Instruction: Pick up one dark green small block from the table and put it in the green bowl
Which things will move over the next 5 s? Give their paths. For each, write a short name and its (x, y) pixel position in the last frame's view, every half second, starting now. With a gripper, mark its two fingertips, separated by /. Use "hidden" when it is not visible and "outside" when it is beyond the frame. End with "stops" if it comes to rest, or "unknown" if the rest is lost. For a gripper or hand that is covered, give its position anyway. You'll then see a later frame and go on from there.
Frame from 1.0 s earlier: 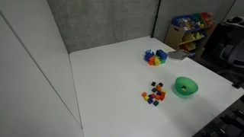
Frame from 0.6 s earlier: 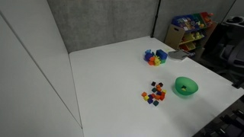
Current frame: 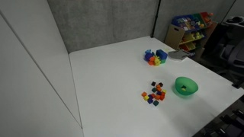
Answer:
gripper: outside outside (227, 69)/(217, 77) (211, 74)/(202, 81) (207, 75)/(198, 83) (192, 81)/(184, 87) (180, 90)/(172, 96) (171, 97)/(162, 104) (164, 99)/(156, 107) (162, 100)/(154, 107) (159, 103)/(153, 107)

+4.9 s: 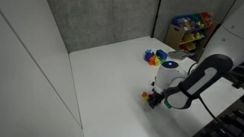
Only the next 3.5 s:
dark green small block: (153, 104) (153, 101) (157, 92) (169, 91) (182, 90) (187, 89) stops
gripper: (159, 102)/(153, 107) (157, 101)/(154, 103) (161, 91)/(158, 93) (174, 82)/(171, 83) (188, 80)/(183, 81) (193, 79)/(183, 82) (199, 71)/(190, 75) (209, 56)/(200, 61)

